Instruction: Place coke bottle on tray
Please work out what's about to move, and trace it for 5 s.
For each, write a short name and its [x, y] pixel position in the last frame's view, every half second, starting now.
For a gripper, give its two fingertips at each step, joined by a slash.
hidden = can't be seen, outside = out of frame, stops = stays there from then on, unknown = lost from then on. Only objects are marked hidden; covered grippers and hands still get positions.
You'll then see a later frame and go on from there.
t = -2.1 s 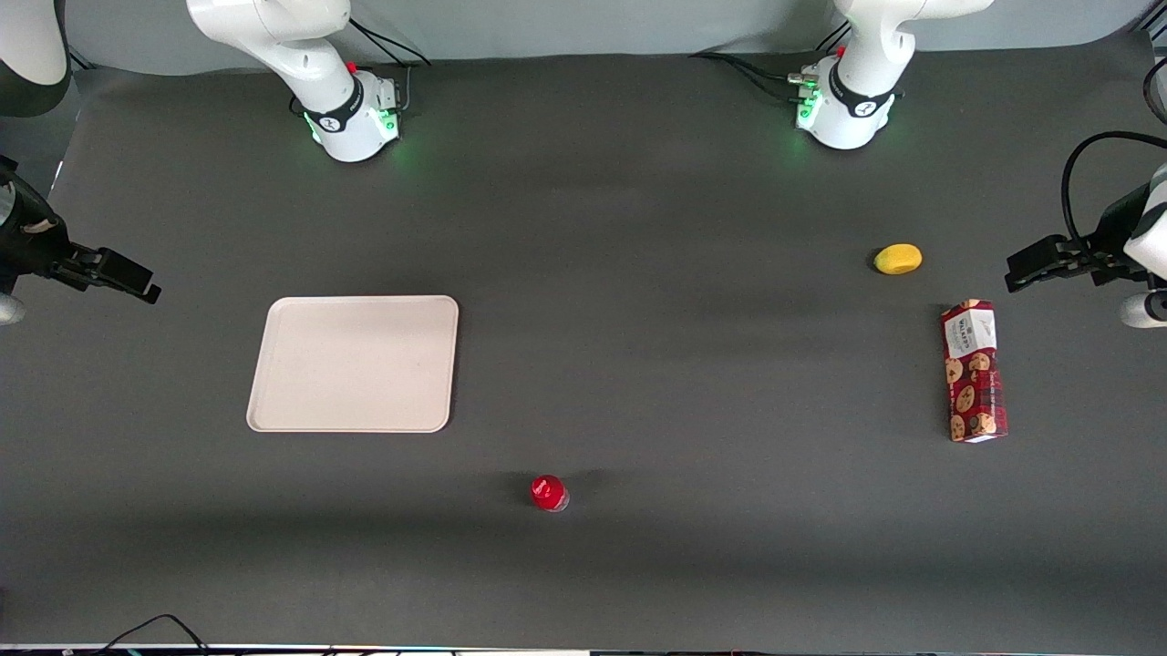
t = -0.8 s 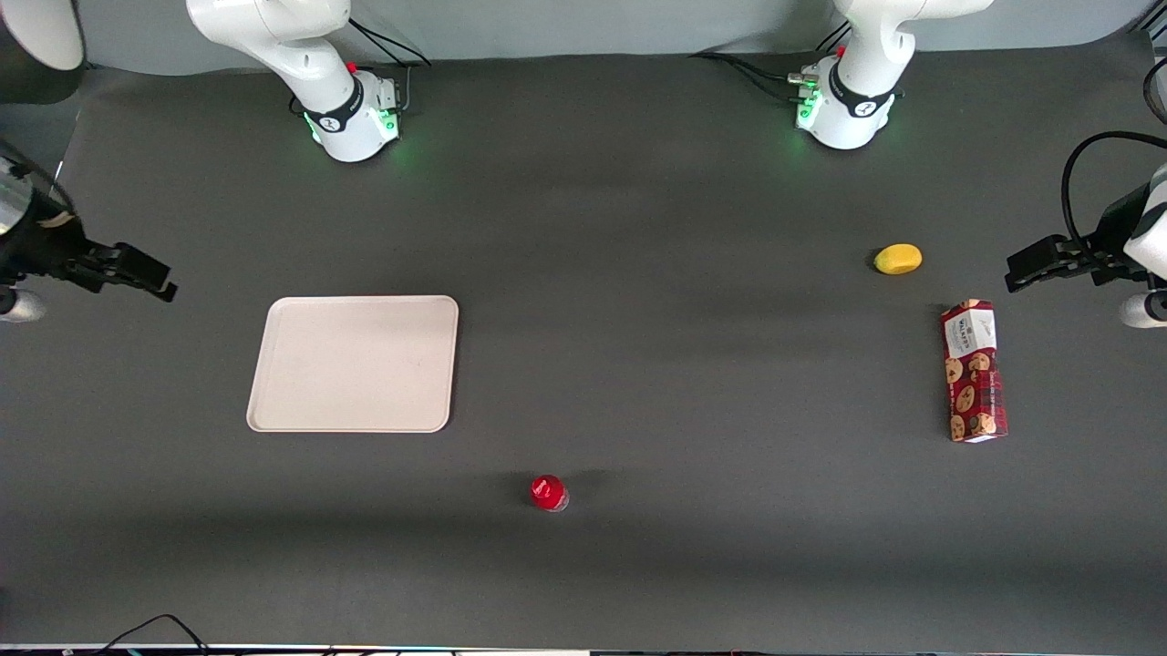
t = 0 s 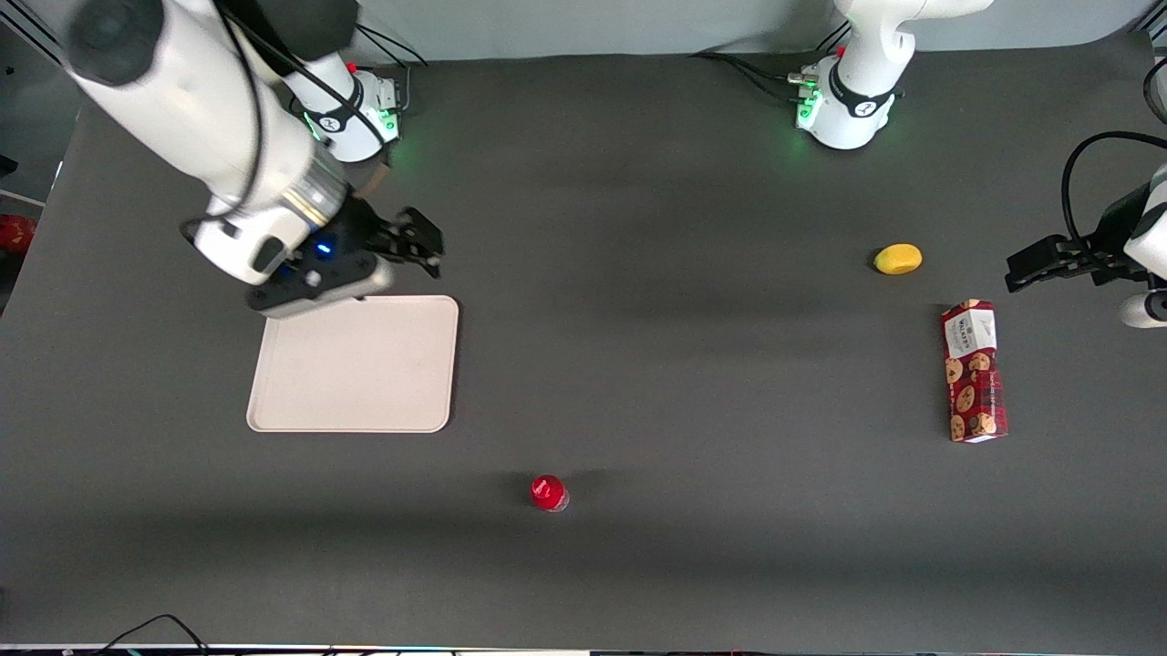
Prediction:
red coke bottle: [549, 494] [549, 494] [549, 494] [549, 494] [549, 494] [549, 494] [549, 494] [549, 494] [551, 497] [546, 491] [523, 474]
gripper: [361, 291]/[429, 270] [471, 383]/[535, 367] [489, 429]/[549, 416] [504, 450]/[560, 438] [509, 456]/[564, 445] [513, 478]/[569, 466] [513, 490]/[566, 479] [531, 494]/[553, 489] [533, 498]/[554, 491] [528, 491]/[550, 484] [500, 463]/[524, 456]

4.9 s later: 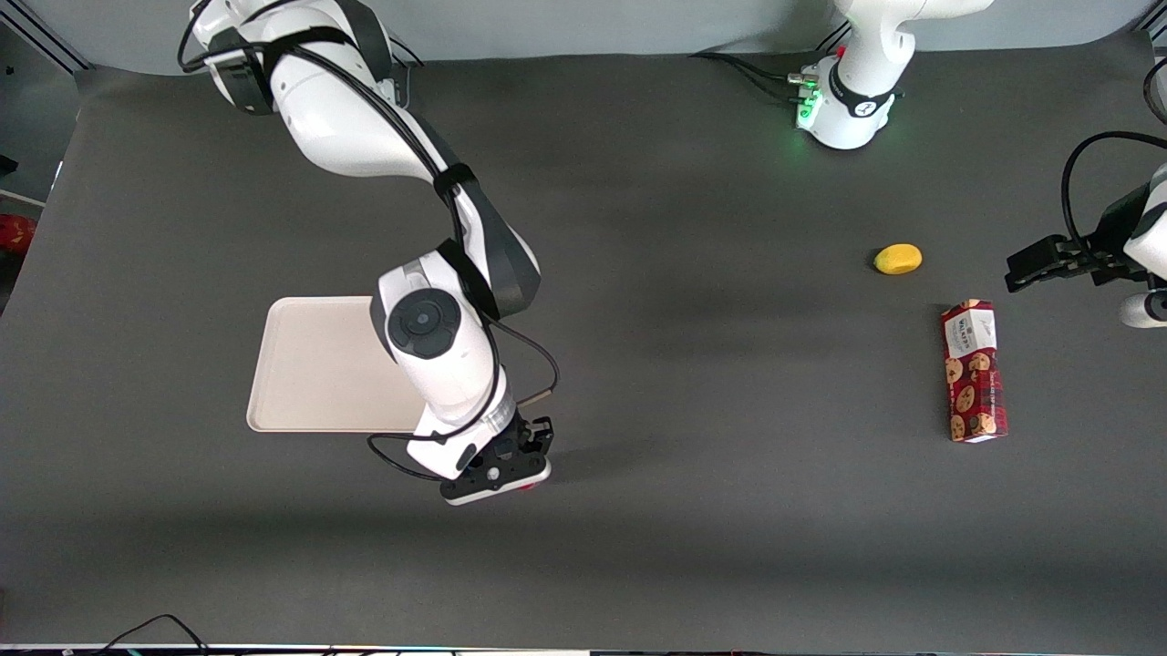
red coke bottle: [523, 474] hidden [447, 405] [347, 415] [285, 409] [271, 387] [257, 381] [256, 378] stops
gripper: [507, 474]/[530, 467] [476, 421]/[502, 413] [425, 404]/[453, 395] [285, 436]/[310, 429] [257, 406]/[280, 399] [247, 385]/[268, 377] [227, 380]/[248, 372] [229, 377]/[249, 369] [227, 376]/[255, 366] [204, 383]/[256, 362] [151, 361]/[213, 339]

